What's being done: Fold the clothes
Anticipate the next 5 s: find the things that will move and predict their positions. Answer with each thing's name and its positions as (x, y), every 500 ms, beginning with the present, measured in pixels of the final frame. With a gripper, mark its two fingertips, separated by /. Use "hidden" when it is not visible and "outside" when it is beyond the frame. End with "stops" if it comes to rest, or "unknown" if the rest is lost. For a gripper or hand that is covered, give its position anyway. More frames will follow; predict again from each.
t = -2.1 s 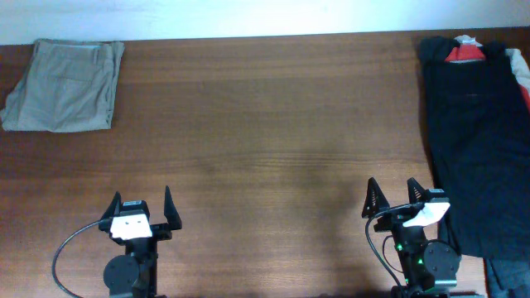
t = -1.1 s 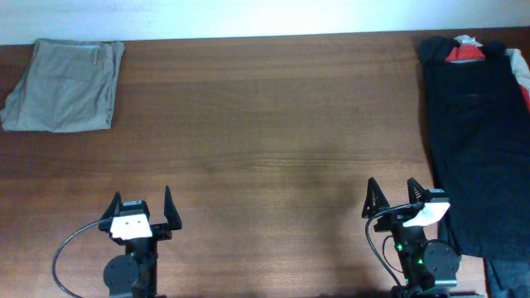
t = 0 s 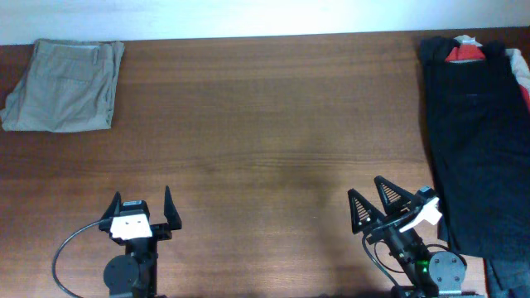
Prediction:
black shorts: (482, 157) (482, 157) (482, 157) (482, 157) (488, 143) (381, 140) (295, 152) (268, 162) (268, 162) (268, 162) (276, 153)
robot's right gripper: (353, 189)/(378, 177) (398, 85)/(443, 93) (413, 87)/(452, 84) (430, 91)/(444, 90) (455, 72)/(456, 72) (328, 48)/(328, 48) (191, 135)/(203, 130) (315, 127)/(356, 128) (346, 178)/(346, 178) (342, 170)/(342, 170) (351, 144)/(352, 144)

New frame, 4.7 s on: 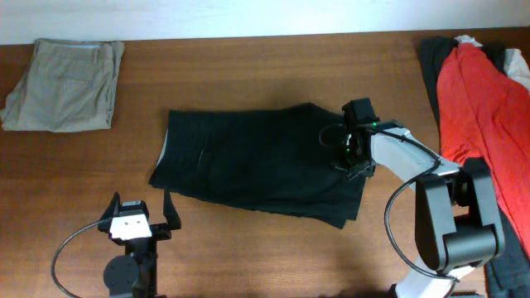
black shorts: (268, 161) (279, 150) (279, 149) (279, 146) stops
robot's left gripper: (119, 193)/(165, 187) (119, 193)/(165, 187) (119, 193)/(165, 187) (119, 193)/(165, 187) (119, 193)/(165, 187) (119, 193)/(165, 187) (119, 193)/(165, 187) (134, 158)/(181, 164) (171, 138)/(203, 137) (160, 140)/(194, 138) (162, 157)/(194, 151)
robot's right gripper: (343, 166)/(343, 167) (355, 132)/(355, 132) (360, 146)/(360, 146) (350, 148)/(350, 148) (349, 148)/(362, 153) (403, 117)/(434, 140) stops

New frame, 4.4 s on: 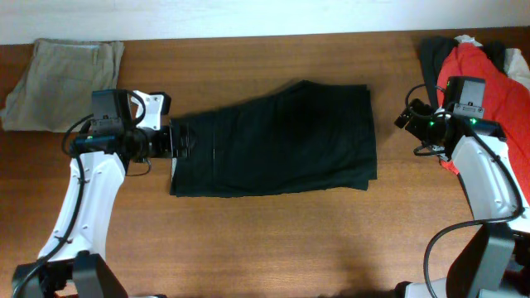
black shorts: (279, 143) (279, 143) (279, 143) (279, 143) (270, 147) (217, 132) (252, 130) (258, 129) (245, 127) (231, 125) (250, 124)
robot's left gripper: (163, 136)/(197, 135) (161, 156)/(193, 150) (171, 152)/(195, 147) (180, 152)/(203, 149) (177, 161)/(177, 161) (145, 107)/(145, 107) (219, 92)/(219, 92) (202, 110)/(202, 110) (125, 112)/(125, 112) (185, 93)/(185, 93) (233, 100)/(233, 100)

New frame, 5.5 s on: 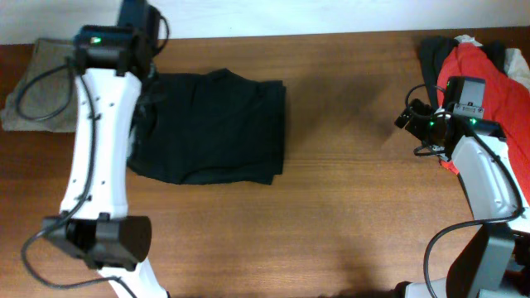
black shorts: (210, 127) (224, 111) (252, 113) (252, 113) (252, 113) (252, 113) (253, 114) (253, 114) (253, 114) (257, 118) (257, 118)
robot's left gripper: (135, 104)/(135, 104) (183, 80)/(184, 80) (249, 80)/(249, 80) (255, 106)/(285, 112) (273, 103)/(280, 105) (276, 140)/(276, 140) (296, 95)/(301, 97) (288, 99)/(306, 103) (264, 149)/(278, 152) (282, 135)/(304, 140) (166, 68)/(199, 62)

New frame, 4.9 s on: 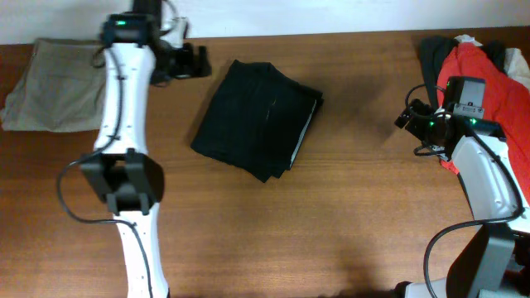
black shorts: (257, 118) (257, 118) (226, 109) (196, 100) (153, 84) (108, 68) (78, 70) (75, 77) stops
robot's left gripper: (181, 74)/(216, 69) (183, 94)/(209, 89) (229, 105)/(235, 104) (172, 83)/(172, 83) (101, 58)/(101, 58) (58, 29)/(58, 29) (9, 48)/(34, 43) (54, 78)/(54, 78) (45, 124)/(45, 124) (12, 44)/(48, 25) (75, 34)/(105, 20)
robot's right gripper: (404, 117)/(435, 141) (403, 117)/(435, 141) (403, 117)/(435, 141) (403, 117)/(435, 141) (403, 117)/(435, 141) (403, 117)/(435, 141) (403, 117)/(435, 141) (403, 117)/(435, 141) (404, 117)/(435, 141) (403, 112)/(433, 136) (414, 116)/(452, 129)

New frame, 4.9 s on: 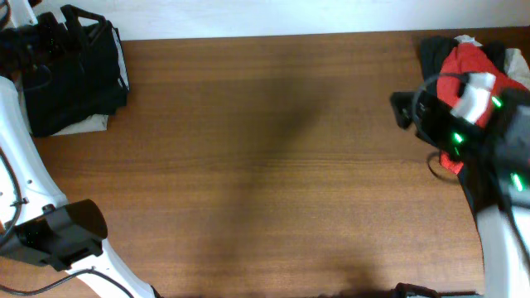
robot's left gripper: (75, 34)/(104, 20) (76, 34)/(105, 20) (76, 34)/(105, 20) (76, 34)/(105, 20) (76, 34)/(105, 20) (75, 35)/(106, 21) (169, 137)/(208, 142) (139, 181)/(186, 187) (130, 190)/(175, 187) stops
robot's right gripper: (394, 98)/(424, 114) (434, 156)/(480, 162) (396, 175)/(434, 183) (375, 179)/(415, 180) stops

